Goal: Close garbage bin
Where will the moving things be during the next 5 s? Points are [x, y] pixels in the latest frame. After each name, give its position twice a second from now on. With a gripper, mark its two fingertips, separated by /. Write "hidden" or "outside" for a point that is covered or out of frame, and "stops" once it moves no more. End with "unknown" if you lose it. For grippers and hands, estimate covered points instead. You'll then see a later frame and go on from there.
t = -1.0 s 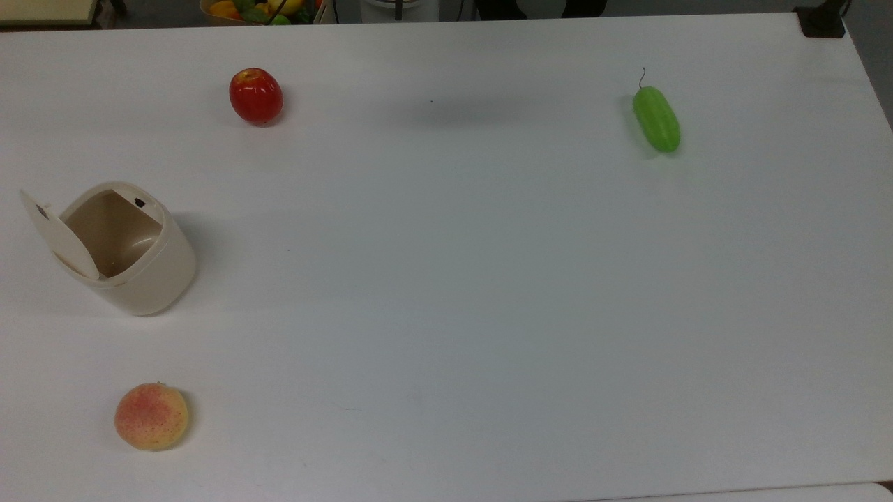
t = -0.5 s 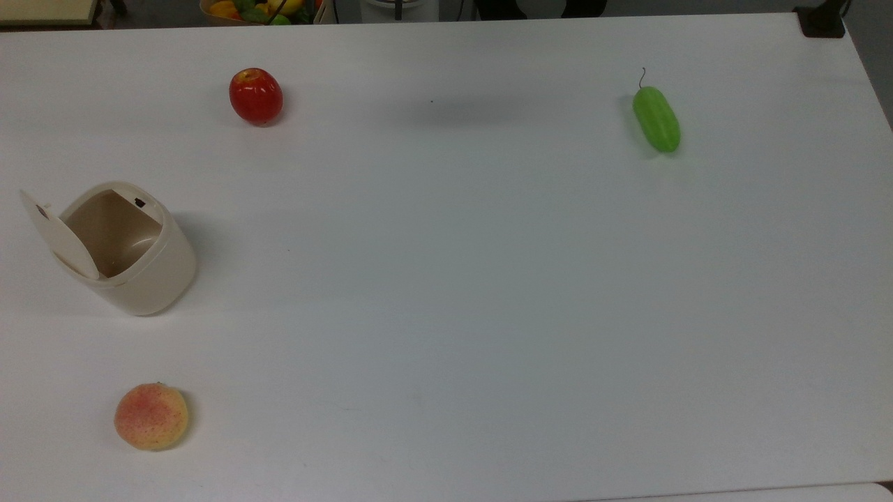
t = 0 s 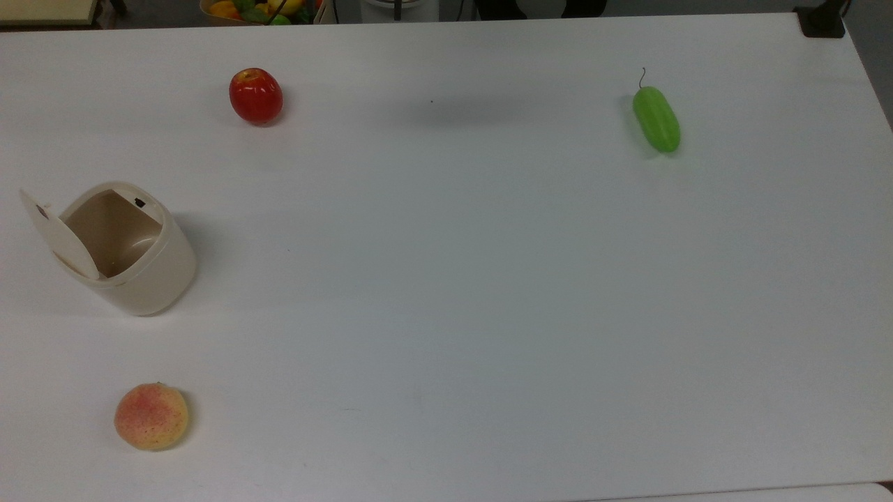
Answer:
beige garbage bin lid: [61, 237] [61, 237] [61, 237] [61, 237] [61, 237] [61, 237] [61, 237] [61, 237] [69, 235] [87, 231] [102, 230]
gripper: [314, 8]/[394, 14] [337, 18]/[368, 21] [349, 20]/[349, 20] [315, 27]/[315, 27] [201, 76]/[202, 77] [96, 117]/[97, 118] [22, 162]/[23, 162] [21, 218]/[21, 218] [31, 223]/[32, 223] [85, 209]/[86, 209] [112, 206]/[113, 206]

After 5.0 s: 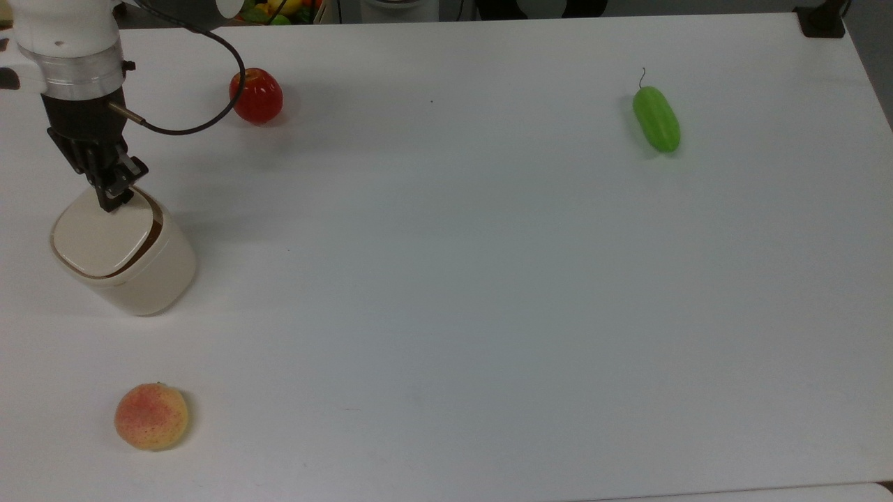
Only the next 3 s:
gripper: [114, 206]/[114, 206] [131, 207]/[132, 207] [133, 208]/[133, 208] [132, 208]/[133, 208] [155, 205]/[155, 206] [273, 132]/[273, 132] [369, 50]/[370, 50]

